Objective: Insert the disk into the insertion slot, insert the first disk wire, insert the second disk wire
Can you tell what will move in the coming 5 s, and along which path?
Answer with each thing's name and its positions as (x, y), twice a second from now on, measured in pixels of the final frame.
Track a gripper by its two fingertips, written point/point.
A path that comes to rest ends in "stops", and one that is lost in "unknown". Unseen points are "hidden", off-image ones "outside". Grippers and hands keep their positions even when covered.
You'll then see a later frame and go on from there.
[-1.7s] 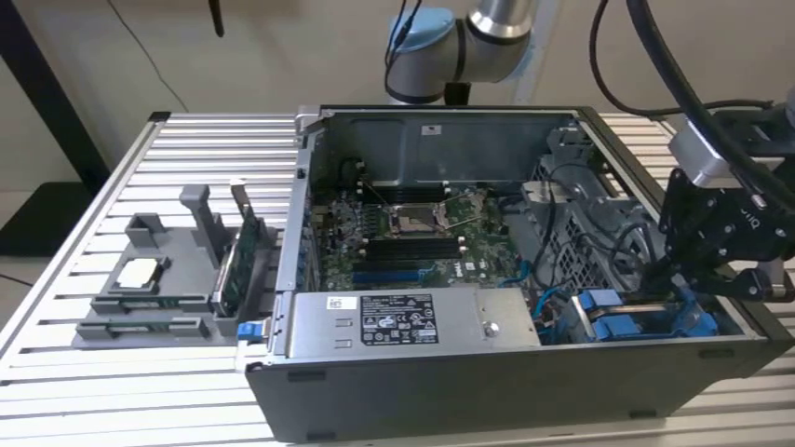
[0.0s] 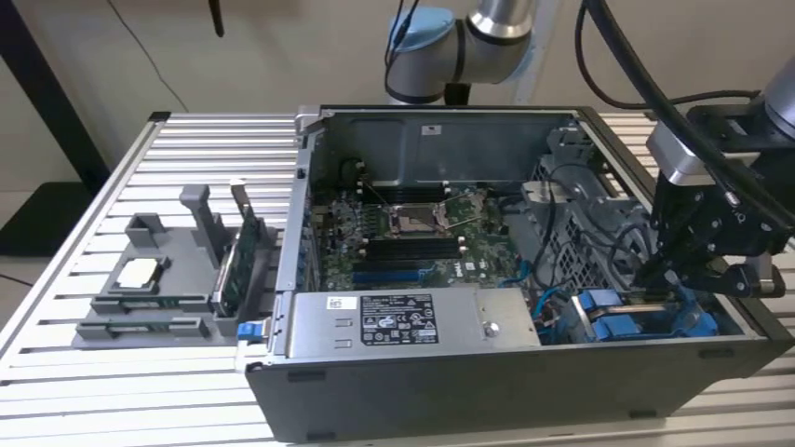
gripper: (651, 277)/(654, 282) (650, 269)/(653, 274) (644, 256)/(651, 269) (640, 252)/(646, 265) (641, 254)/(645, 263) (644, 259)/(647, 264) (642, 265)/(644, 271) (642, 272)/(645, 278) (641, 277)/(644, 283) (634, 279)/(637, 285) (632, 281)/(635, 286)

